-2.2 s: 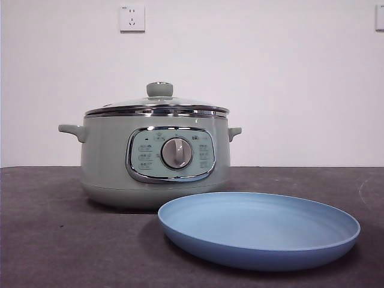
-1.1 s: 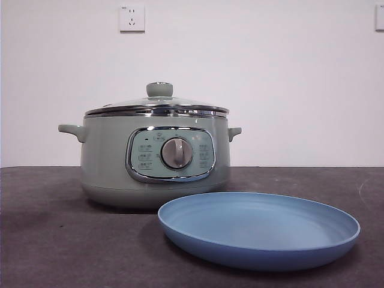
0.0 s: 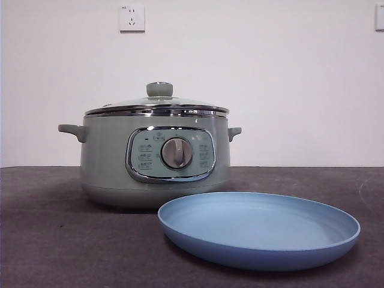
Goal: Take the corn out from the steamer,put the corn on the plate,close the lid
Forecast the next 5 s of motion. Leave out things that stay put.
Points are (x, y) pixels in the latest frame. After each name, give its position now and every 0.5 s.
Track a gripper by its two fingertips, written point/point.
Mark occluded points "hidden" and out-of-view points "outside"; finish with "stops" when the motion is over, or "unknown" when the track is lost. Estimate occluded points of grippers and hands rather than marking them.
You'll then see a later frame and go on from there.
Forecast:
glass lid with knob: (157, 104) (157, 104) (157, 104) (157, 104) (157, 104) (157, 104) (157, 104) (157, 104) (158, 103) (158, 86) (139, 38)
left gripper: outside outside outside (99, 30)/(136, 9) (129, 66)/(165, 49) (138, 89)/(175, 78) (144, 95)/(178, 89) (150, 94)/(176, 92) (152, 92)/(174, 90) (150, 71)/(175, 70) (146, 37)/(172, 37)

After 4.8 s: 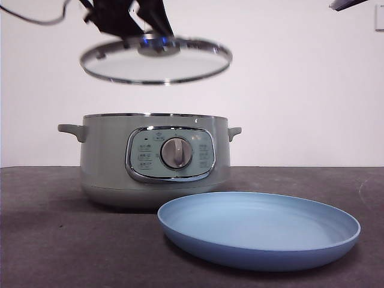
glass lid with knob: (156, 58) (112, 5) hidden hidden hidden hidden hidden hidden hidden hidden hidden
yellow corn cob: hidden hidden hidden hidden hidden hidden hidden hidden (212, 7) (268, 40) (275, 181)
right gripper: (291, 0)/(331, 7) (290, 0)/(331, 7) outside (195, 13)/(241, 45) (136, 71)/(184, 90) (132, 139)/(183, 143) (137, 159)/(183, 164) (153, 136)/(177, 139) (187, 17)/(209, 24) (237, 51)/(261, 56) (241, 182)/(271, 175)

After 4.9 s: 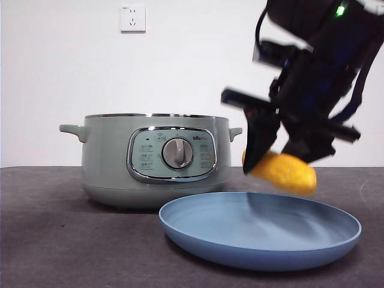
glass lid with knob: hidden hidden hidden hidden (134, 30) (158, 81) (157, 98) (151, 101) (156, 104) stops
yellow corn cob: (280, 172) (257, 214) stops
left gripper: outside outside outside outside outside (152, 63)/(176, 63) (153, 83)/(176, 82) (148, 90)/(170, 89) (151, 93)/(173, 92) (151, 96)/(173, 95) (150, 95)/(172, 95)
right gripper: (245, 173)/(275, 168) (224, 213)/(255, 204) (216, 187)/(279, 199) (253, 41)/(318, 74) outside outside outside outside outside outside outside

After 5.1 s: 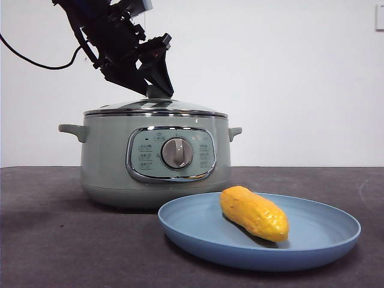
left gripper: (150, 95)/(172, 95) (140, 99)/(170, 96) (115, 58)/(148, 47) outside outside outside outside outside outside outside outside

